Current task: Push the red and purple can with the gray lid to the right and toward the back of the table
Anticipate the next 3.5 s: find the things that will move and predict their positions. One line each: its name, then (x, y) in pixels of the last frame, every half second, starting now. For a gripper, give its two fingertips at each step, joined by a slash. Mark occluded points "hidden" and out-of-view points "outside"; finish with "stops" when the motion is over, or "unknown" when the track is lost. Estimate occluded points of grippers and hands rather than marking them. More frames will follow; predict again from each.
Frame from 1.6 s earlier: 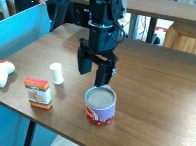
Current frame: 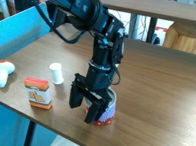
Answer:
red and purple can with gray lid: (100, 106) (116, 97) (124, 92) stops
black robot gripper: (75, 107)/(90, 122) (96, 91)/(111, 103) (108, 79)/(124, 90) (106, 76)/(121, 88) (89, 68)/(105, 80) (73, 59)/(90, 71) (59, 59)/(75, 70) (49, 61)/(64, 69)

